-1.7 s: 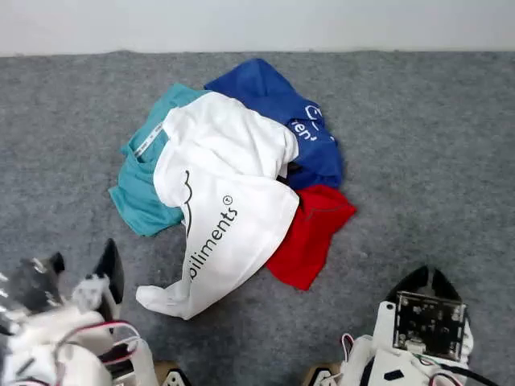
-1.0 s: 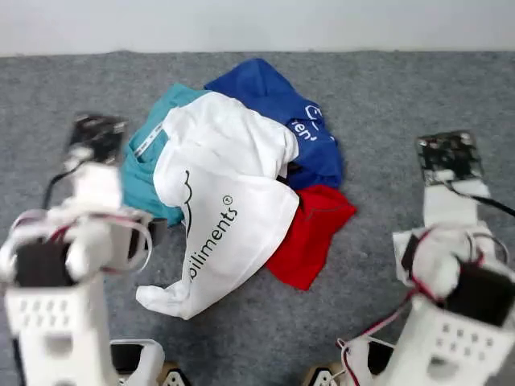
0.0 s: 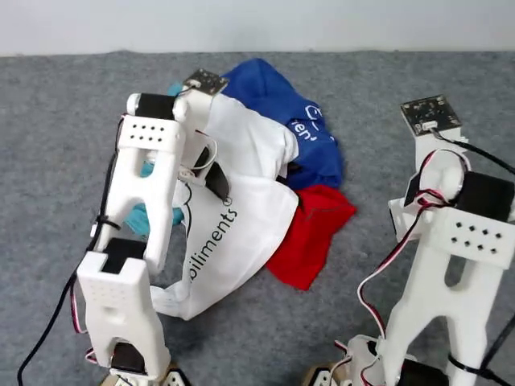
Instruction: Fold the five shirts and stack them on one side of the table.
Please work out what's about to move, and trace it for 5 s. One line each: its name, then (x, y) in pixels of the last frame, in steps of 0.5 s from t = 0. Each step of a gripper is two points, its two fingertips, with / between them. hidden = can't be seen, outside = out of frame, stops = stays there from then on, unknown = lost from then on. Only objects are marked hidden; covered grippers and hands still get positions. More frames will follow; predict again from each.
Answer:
white shirt: (224, 197) (221, 195) (216, 192) (172, 186) (86, 194) (51, 199) (68, 200) stops
red shirt: (282, 224) (280, 223) (276, 222) (249, 209) (183, 210) (143, 221) (140, 226) stops
teal shirt: (163, 159) (163, 159) (163, 159) (159, 147) (155, 135) (154, 135) (159, 137) stops
left gripper: (181, 183)/(225, 200) (190, 192)/(215, 202) (194, 198)/(201, 201) (138, 182)/(146, 183) outside (8, 179)/(47, 167) (54, 165)/(98, 155) (105, 156)/(155, 149) (155, 147)/(212, 142) (197, 153)/(235, 152) (220, 164)/(229, 165)
right gripper: (412, 229)/(422, 229) (405, 239)/(415, 239) (399, 248)/(409, 248) (398, 249)/(408, 249) (398, 249)/(408, 249) (398, 249)/(408, 249) (396, 252)/(406, 252) (395, 255)/(405, 255) (393, 258)/(403, 258) stops

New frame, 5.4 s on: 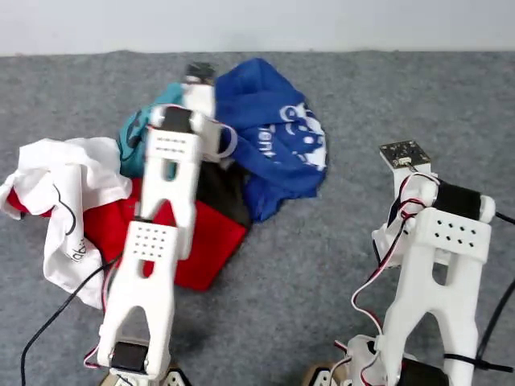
teal shirt: (159, 137) (154, 135) (140, 131) (135, 129) stops
blue shirt: (269, 138) (196, 121) (110, 115) (96, 133) (111, 147) (118, 155) stops
dark olive shirt: (206, 170) (118, 142) (31, 151) (25, 169) (51, 179) (72, 191) (79, 197) stops
left gripper: (195, 149)/(203, 150) (91, 102)/(99, 100) outside (11, 121)/(20, 116) (10, 119)/(32, 106) (7, 115)/(52, 89) (50, 111)/(112, 87) (92, 113)/(139, 100) (114, 121)/(127, 117) (153, 109)/(163, 109) (32, 151)/(42, 147)
right gripper: (393, 259)/(402, 259) (393, 259)/(402, 259) (393, 259)/(402, 259) (393, 259)/(402, 259) (391, 261)/(401, 261) (389, 264)/(398, 264) (388, 265)/(398, 265) (388, 265)/(398, 265) (388, 265)/(398, 265) (388, 265)/(398, 265) (309, 221)/(319, 217)

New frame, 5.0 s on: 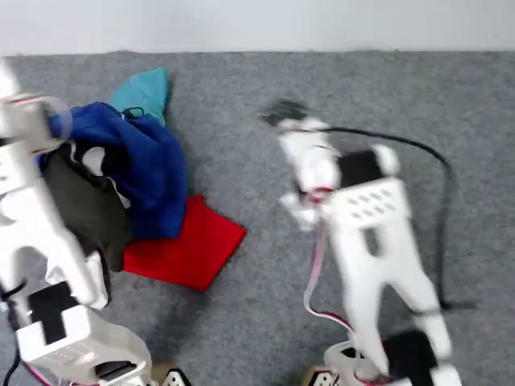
white shirt: (68, 201) (68, 201) (68, 201) (68, 201) (68, 201) (68, 201) (71, 207) (51, 217) (32, 227) (12, 237) (12, 237)
red shirt: (140, 226) (140, 226) (140, 226) (140, 226) (140, 226) (140, 226) (145, 229) (116, 236) (87, 243) (58, 249) (58, 249)
teal shirt: (135, 129) (135, 129) (136, 129) (142, 129) (159, 132) (167, 135) (167, 135) (144, 138) (120, 140) (97, 143) (97, 143)
blue shirt: (121, 158) (121, 158) (122, 157) (142, 149) (218, 129) (322, 129) (372, 131) (366, 143) (360, 155) (354, 167) (259, 183)
dark olive shirt: (79, 198) (79, 198) (80, 198) (85, 199) (95, 197) (119, 199) (154, 196) (114, 198) (73, 199) (32, 201) (30, 204)
left gripper: (32, 151)/(42, 147) (23, 219)/(32, 214) (23, 219)/(32, 214) (23, 219)/(32, 214) (32, 212)/(42, 207) (82, 179)/(92, 175) (181, 179)/(191, 179) (134, 170)/(143, 170) (86, 162)/(96, 160) (39, 154)/(48, 150) (41, 165)/(51, 162)
right gripper: (309, 221)/(319, 217) (175, 182)/(190, 167) (152, 190)/(164, 176) (195, 147)/(202, 141) (283, 99)/(291, 95) (386, 79)/(395, 78) (431, 80)/(440, 81) (402, 95)/(411, 95) (372, 110)/(381, 109) (343, 125)/(352, 123) (201, 187)/(209, 181)

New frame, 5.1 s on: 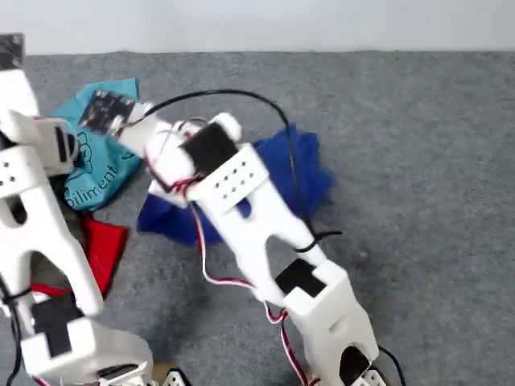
blue shirt: (240, 187) (225, 206) (222, 210) (220, 212) (221, 212) (223, 212) (237, 205) (255, 198) (269, 191) stops
left gripper: (42, 167)/(51, 164) (63, 207)/(72, 205) (74, 216)/(84, 214) (83, 224)/(92, 223) (85, 229)/(95, 227) (89, 238)/(99, 237) (106, 245)/(115, 245) (125, 251)/(135, 252) (147, 254)/(157, 256) (168, 249)/(178, 252) (171, 252)/(181, 255)
right gripper: (173, 199)/(180, 193) (158, 216)/(167, 204) (226, 195)/(240, 185) (263, 220)/(276, 212) (272, 209)/(280, 204) (280, 176)/(288, 171) (313, 162)/(321, 157) (352, 153)/(360, 149) (382, 148)/(390, 144) (380, 152)/(388, 148) (380, 153)/(388, 149)

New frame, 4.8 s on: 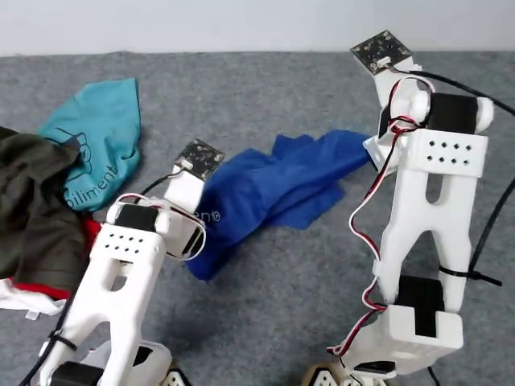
blue shirt: (269, 191) (269, 191) (272, 191) (267, 193) (270, 197) (273, 202) (267, 203) (260, 204) (252, 204) (251, 200) (249, 195)
left gripper: (171, 251)/(181, 254) (171, 253)/(180, 256) (187, 261)/(195, 264) (177, 246)/(184, 249) (138, 202)/(146, 203) (98, 158)/(107, 157) (99, 138)/(109, 136) (111, 123)/(120, 122) (122, 108)/(132, 108) (126, 118)/(136, 118) (130, 129)/(139, 129)
right gripper: (380, 153)/(388, 149) (380, 153)/(388, 149) (380, 153)/(388, 149) (380, 153)/(388, 149) (412, 164)/(430, 158) (444, 176)/(473, 167) (433, 153)/(458, 146) (411, 122)/(428, 117) (389, 90)/(399, 88) (376, 96)/(385, 94) (362, 103)/(371, 101)

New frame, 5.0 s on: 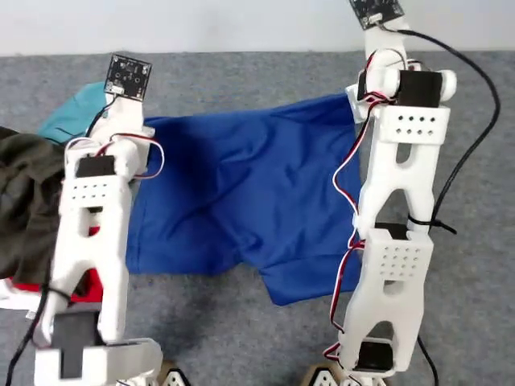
blue shirt: (249, 195) (249, 211) (250, 224) (251, 227) (254, 230) stops
left gripper: (130, 129)/(139, 129) (123, 172)/(132, 173) (121, 211)/(129, 214) (122, 235)/(130, 238) (115, 242)/(124, 246) (111, 240)/(124, 246) (133, 228)/(147, 233) (151, 248)/(164, 252) (134, 254)/(144, 258) (129, 254)/(138, 257) (129, 254)/(138, 257)
right gripper: (362, 103)/(371, 101) (361, 157)/(369, 153) (367, 230)/(375, 226) (370, 263)/(378, 259) (366, 272)/(378, 265) (363, 258)/(382, 248) (356, 210)/(375, 203) (346, 214)/(366, 207) (339, 221)/(357, 213) (377, 203)/(393, 199) (360, 219)/(370, 216)

